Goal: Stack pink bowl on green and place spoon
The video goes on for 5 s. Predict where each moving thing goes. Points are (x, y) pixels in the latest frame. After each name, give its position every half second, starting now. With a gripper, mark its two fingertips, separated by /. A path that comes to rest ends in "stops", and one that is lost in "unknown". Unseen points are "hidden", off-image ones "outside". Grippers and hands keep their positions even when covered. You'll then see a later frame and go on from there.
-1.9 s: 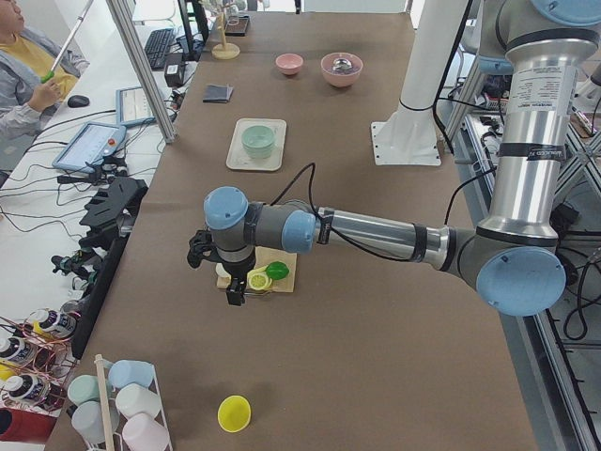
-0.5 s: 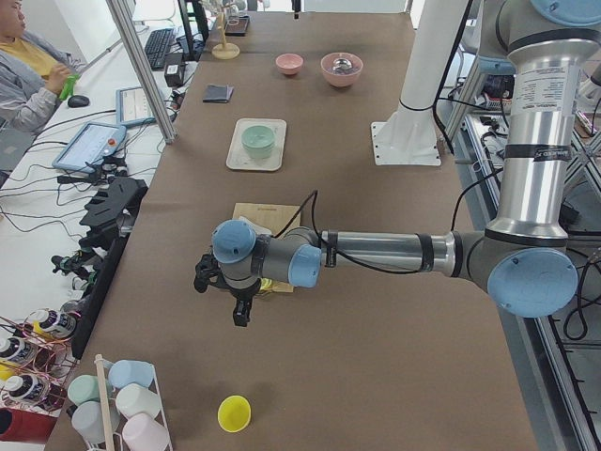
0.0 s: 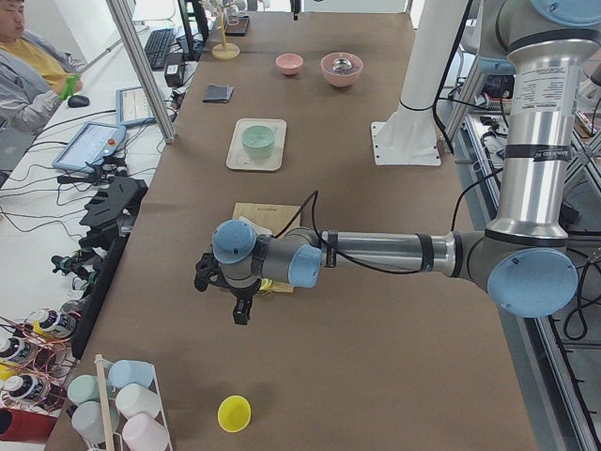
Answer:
small pink bowl: (289, 64) (289, 64) (289, 64) (289, 64) (289, 64) (288, 64) (272, 66) (271, 83) (269, 101) (268, 122) (268, 127)
robot's left gripper: (246, 318)/(253, 286) (244, 320)/(252, 288) (243, 319)/(251, 287) (242, 318)/(251, 287) (243, 319)/(251, 287) (239, 306)/(249, 276) (234, 267)/(245, 242) (235, 236)/(247, 218) (246, 223)/(257, 211) (245, 224)/(256, 214) (247, 228)/(253, 223)
robot's right gripper: (295, 20)/(292, 12) (296, 27)/(292, 20) (291, 32)/(288, 25) (286, 52)/(286, 45) (289, 59)/(289, 52) (289, 60)/(289, 58) (275, 61)/(275, 61) (269, 68)/(269, 68) (277, 97)/(277, 96) (275, 118)/(276, 118) (276, 123)/(276, 123)

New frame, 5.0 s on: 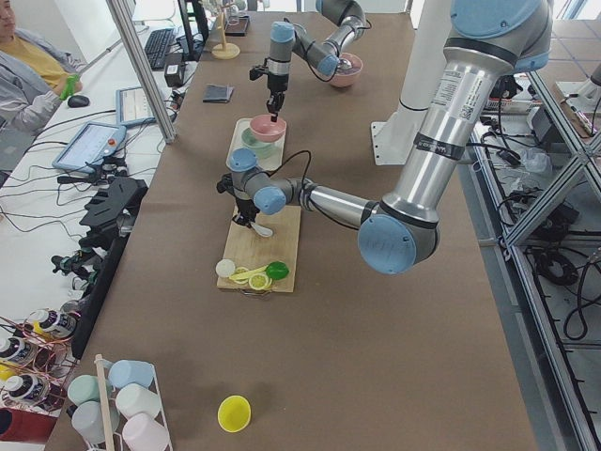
white spoon: (257, 227) (256, 204) (254, 180) (253, 156) (251, 146) (250, 135) stops
robot's left gripper: (248, 227)/(253, 223) (249, 224)/(252, 222) (245, 207)/(248, 204) (242, 159)/(243, 156) (245, 130)/(246, 126) (249, 128)/(250, 124) (240, 155)/(245, 138) (222, 209)/(234, 188) (228, 255)/(238, 229) (242, 279)/(249, 250) (244, 285)/(251, 256)
robot's right gripper: (275, 124)/(276, 123) (266, 125)/(266, 124) (263, 125)/(267, 122) (266, 97)/(272, 91) (269, 75)/(273, 69) (269, 69)/(272, 63) (268, 61)/(270, 53) (267, 38)/(266, 31) (274, 25)/(272, 19) (278, 23)/(275, 16) (278, 20)/(275, 11)

